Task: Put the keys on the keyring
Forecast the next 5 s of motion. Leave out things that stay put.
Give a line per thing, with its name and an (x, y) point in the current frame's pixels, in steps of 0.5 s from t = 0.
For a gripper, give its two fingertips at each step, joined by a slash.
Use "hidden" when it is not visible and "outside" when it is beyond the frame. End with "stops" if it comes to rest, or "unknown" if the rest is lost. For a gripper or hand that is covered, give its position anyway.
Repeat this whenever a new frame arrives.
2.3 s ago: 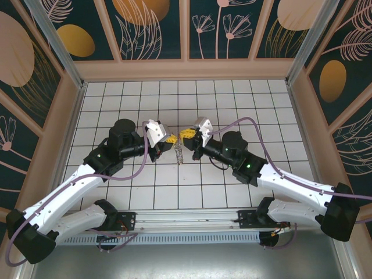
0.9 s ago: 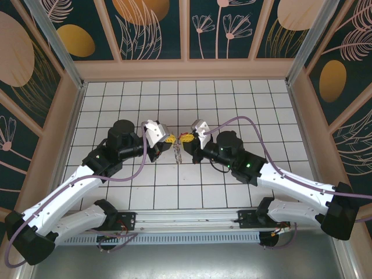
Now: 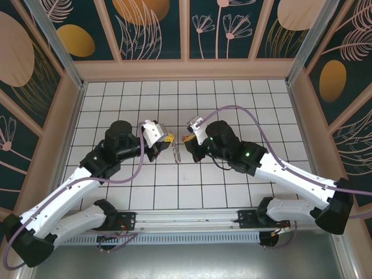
red-headed key: (184, 138) (180, 152) (180, 148) (180, 144) (179, 143) (178, 141) (179, 144) (180, 145) (179, 143) stops
robot's right gripper: (185, 141)/(186, 141) (181, 148)/(181, 148) (180, 142)/(180, 142) (186, 141)/(186, 140) (181, 137)/(181, 137) (177, 135)/(177, 135) (177, 135)/(177, 135) (180, 141)/(180, 141) (179, 138)/(179, 138) (179, 134)/(179, 134) (178, 134)/(178, 134)

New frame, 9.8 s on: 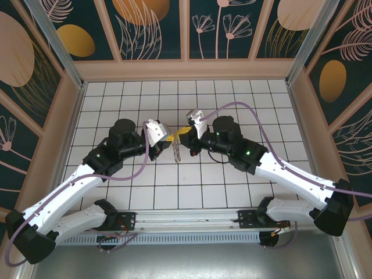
robot's right gripper: (178, 133)/(178, 133) (179, 135)/(179, 135) (180, 135)/(180, 135) (178, 137)/(178, 137) (178, 137)/(178, 137) (179, 136)/(179, 135) (179, 135)/(179, 134) (179, 134)/(179, 134) (179, 134)/(179, 134) (181, 132)/(181, 132) (184, 140)/(184, 140)

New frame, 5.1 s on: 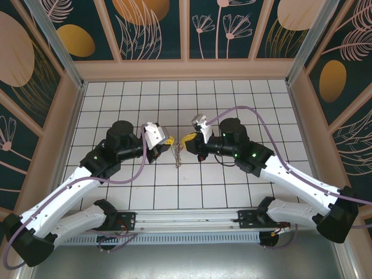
robot's left gripper: (173, 140)/(173, 140) (174, 141)/(174, 141) (174, 141)/(174, 141) (174, 141)/(174, 141) (174, 141)/(174, 141) (174, 141)/(174, 141) (174, 142)/(174, 142) (174, 141)/(174, 141) (174, 141)/(174, 141) (174, 143)/(174, 143) (176, 151)/(176, 151)
robot's right gripper: (182, 141)/(183, 141) (180, 143)/(180, 143) (180, 141)/(180, 141) (180, 139)/(180, 139) (180, 140)/(180, 140) (180, 142)/(180, 142) (180, 141)/(180, 141) (179, 140)/(179, 140) (180, 139)/(180, 139) (183, 140)/(183, 139) (194, 153)/(194, 153)

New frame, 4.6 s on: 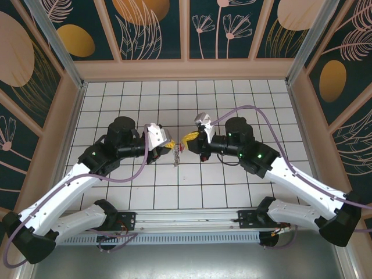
metal keyring holder with rings: (176, 155) (178, 161) (179, 164) stops
red-headed key: (181, 147) (184, 155) (185, 158) stops
robot's left gripper: (174, 144)/(174, 144) (176, 151)/(176, 151) stops
robot's right gripper: (183, 140)/(184, 140) (195, 152)/(195, 152) (187, 151)/(187, 151) (185, 154)/(185, 154) stops

